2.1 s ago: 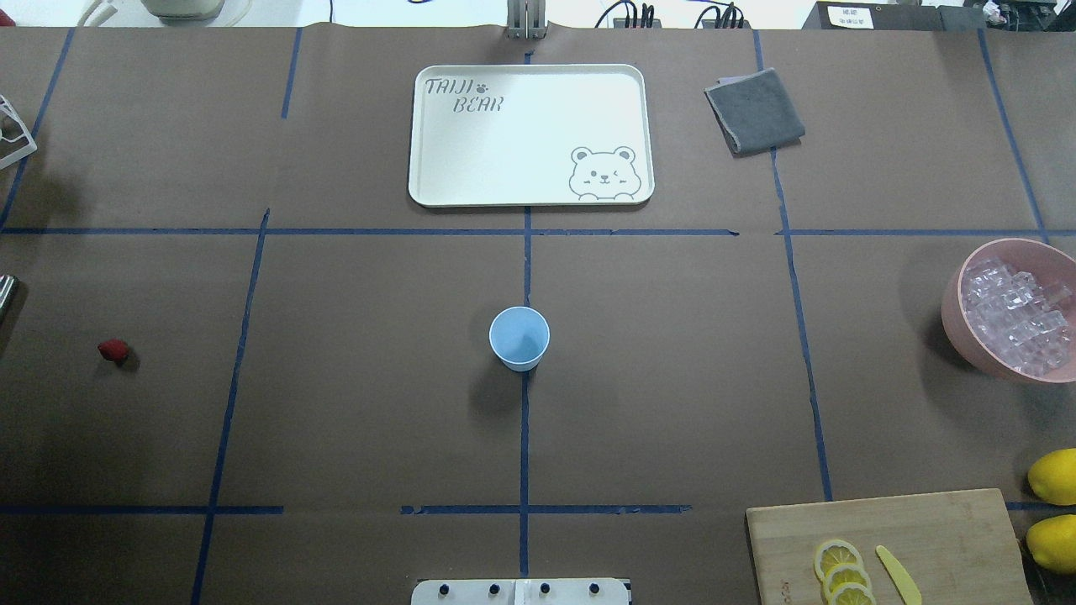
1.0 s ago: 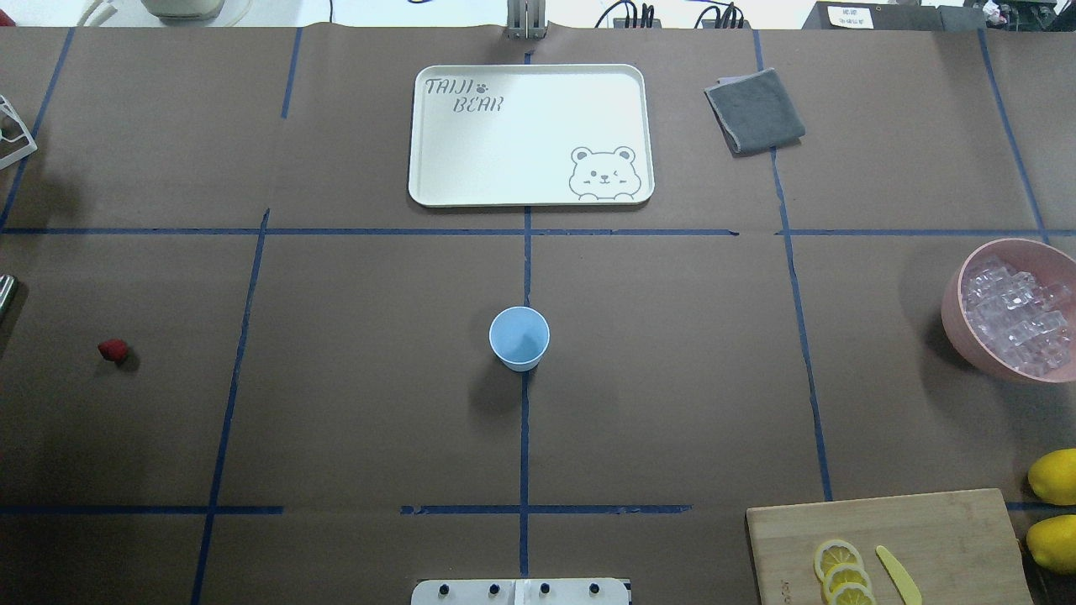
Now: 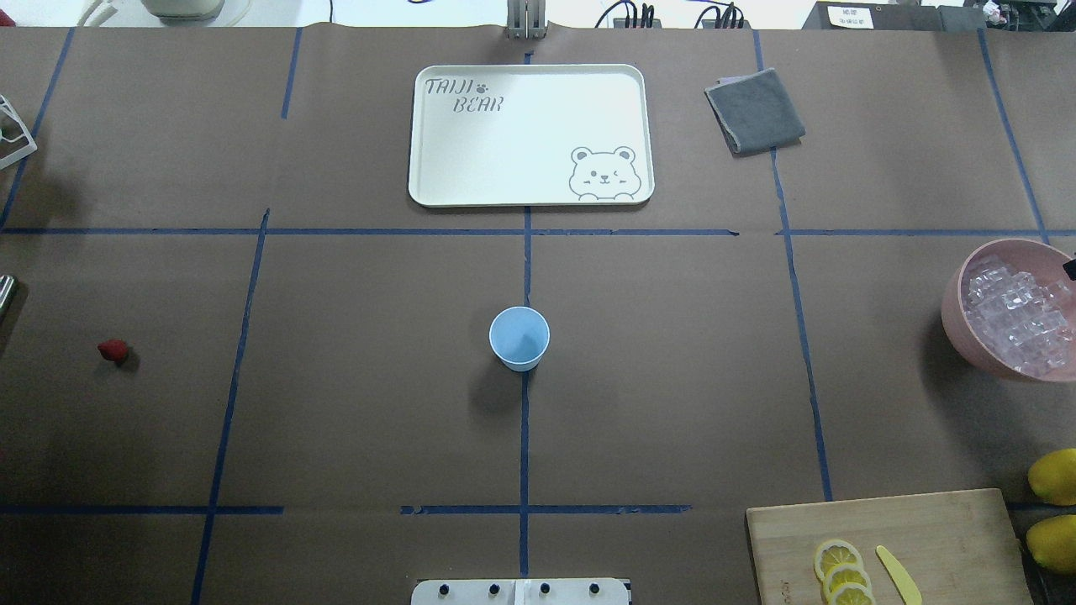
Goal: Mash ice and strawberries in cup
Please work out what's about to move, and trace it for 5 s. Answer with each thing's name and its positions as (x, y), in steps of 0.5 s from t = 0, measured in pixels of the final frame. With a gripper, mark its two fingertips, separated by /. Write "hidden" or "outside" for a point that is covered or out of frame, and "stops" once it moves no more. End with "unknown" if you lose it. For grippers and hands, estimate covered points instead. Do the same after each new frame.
clear ice cube: (1039, 333) (1039, 333) (1039, 333) (1039, 333) (1039, 333) (1039, 333) (1039, 333) (1040, 332) (1046, 328) hidden (977, 166)
robot's right gripper: (1066, 274)/outside (1059, 294)/outside (1042, 314)/outside (1044, 326)/outside (1048, 331)/outside (1042, 332)/(1073, 316) (1035, 332)/(1065, 316) (1037, 333)/(1066, 318) (1047, 329)/(1059, 323) outside (1064, 218)/outside

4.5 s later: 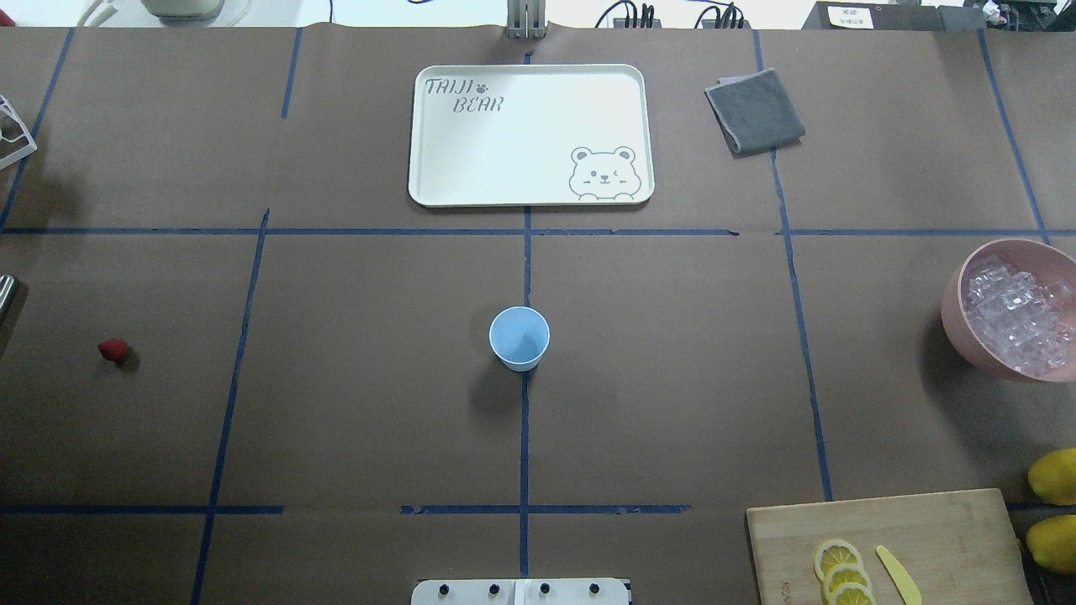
clear ice cube: hidden (977, 166) (839, 195) (638, 283) (549, 324) (521, 336) (516, 339) (520, 344) stops
robot's right gripper: outside (1055, 208)/(1070, 203) (836, 186)/(853, 183) (616, 288)/(635, 288) (529, 331)/(548, 330) (507, 331)/(524, 330) (508, 335)/(525, 334) (504, 335)/(526, 335) (480, 333)/(548, 331) (476, 317)/(550, 316) (541, 261)/(617, 263)

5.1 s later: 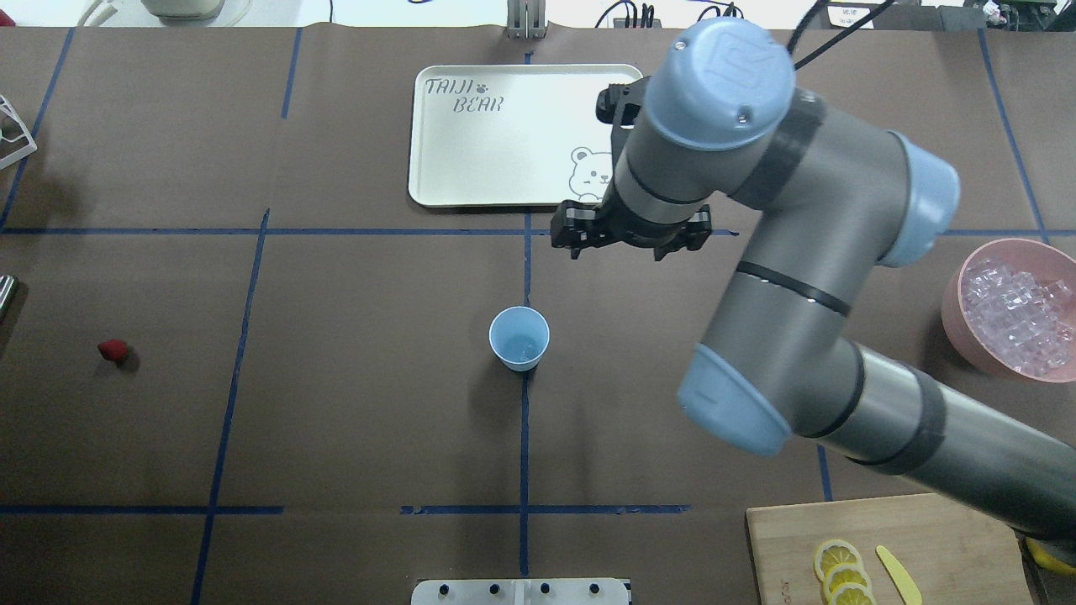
clear ice cube: (1007, 348) (1007, 348) (1007, 348) (1007, 348) (1007, 348) (1007, 348) (1007, 348) (1007, 348) (1011, 344) (1022, 335) (1020, 293)
robot's right gripper: (579, 252)/(654, 253) (837, 220)/(911, 204) (1003, 261)/(1071, 234) (1028, 303)/outside (1017, 322)/(1067, 301) (1005, 344)/(1046, 325) (1004, 350)/(1041, 333) (1005, 352)/(1040, 336) (1006, 347)/(1028, 337) (1022, 334)/(1035, 328) (1023, 289)/(1037, 283)

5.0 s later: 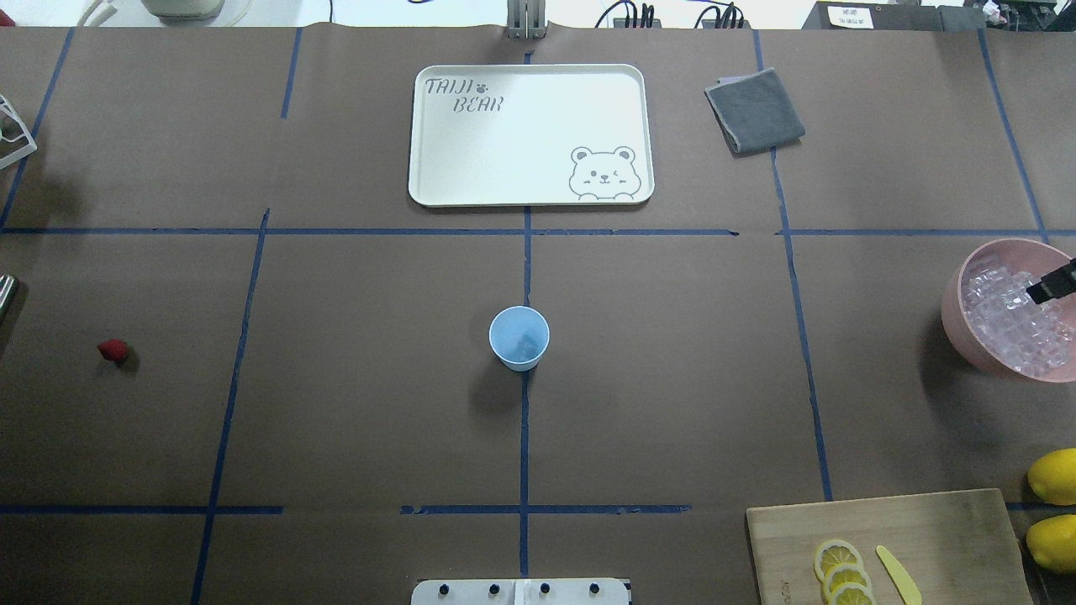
clear ice cube: (1032, 296) (845, 257) (681, 299) (543, 344) (523, 345) (520, 346) stops
robot's right gripper: (1028, 294)/(1041, 289) (859, 249)/(874, 246) (624, 301)/(641, 300) (535, 343)/(551, 343) (515, 340)/(531, 339) (512, 338)/(531, 338) (486, 335)/(550, 332) (503, 292)/(574, 293) (715, 206)/(786, 206) (955, 237)/(1022, 226) (1030, 284)/outside

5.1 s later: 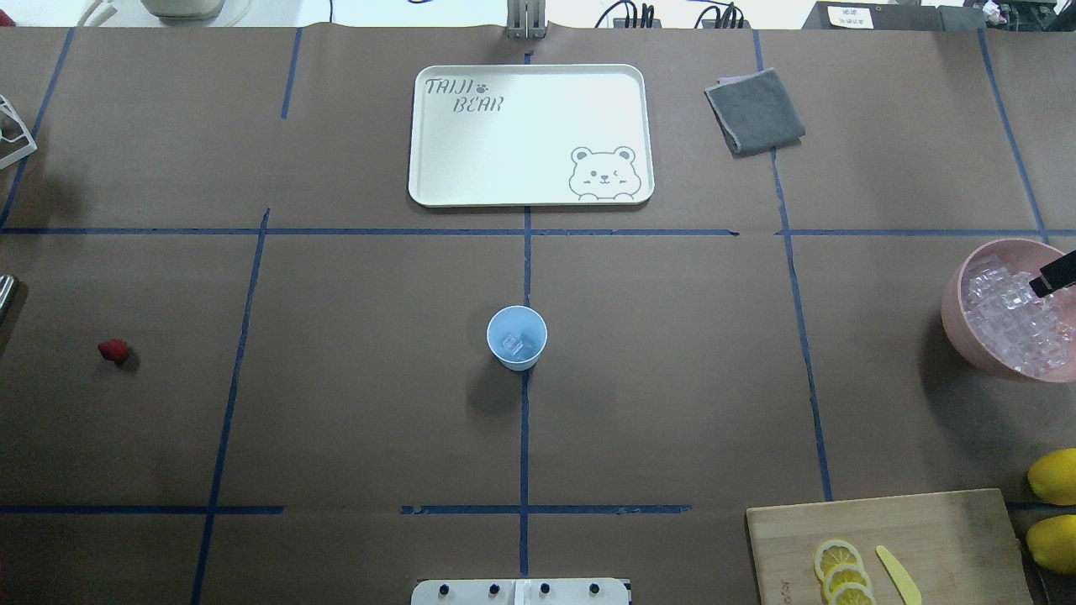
clear ice cube: (1002, 308) (1002, 308) (1002, 308) (1002, 308) (1002, 308) (1002, 308) (1002, 308) (1002, 308) (1007, 293) (1014, 269) (1013, 242)
robot's right gripper: (1034, 290)/outside (1035, 300)/outside (1026, 300)/outside (1007, 298)/(1056, 281) (1001, 298)/(1044, 277) (1000, 303)/(1042, 283) (999, 306)/(1039, 287) (1000, 308)/(1036, 291) (1004, 307)/(1027, 295) (1016, 292)/(1029, 286) (1013, 245)/(1027, 239)

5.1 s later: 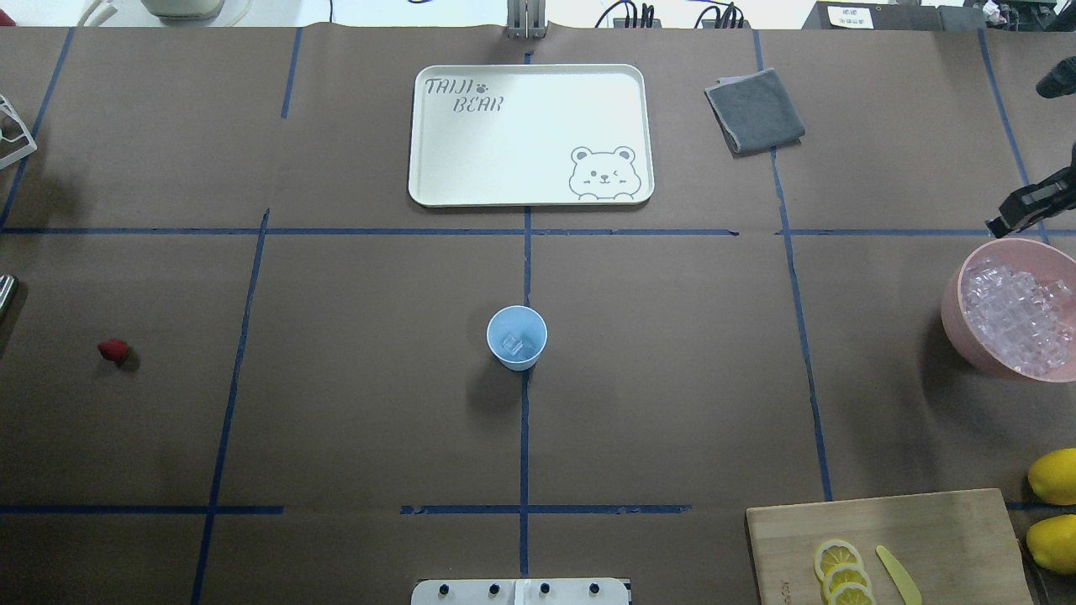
clear ice cube: (992, 229) (748, 266) (574, 306) (531, 326) (523, 334) (521, 339) stops
robot's left gripper: outside outside outside outside outside outside outside outside outside/(31, 286) (38, 311)/(100, 308) (69, 333)/(130, 332)
robot's right gripper: (986, 233)/(1000, 228) (730, 254)/(746, 252) (548, 310)/(565, 310) (521, 326)/(538, 326) (513, 328)/(530, 328) (508, 327)/(527, 327) (491, 326)/(544, 325) (481, 315)/(553, 315) (497, 265)/(571, 269) (525, 243)/(600, 248) (553, 236)/(629, 243)

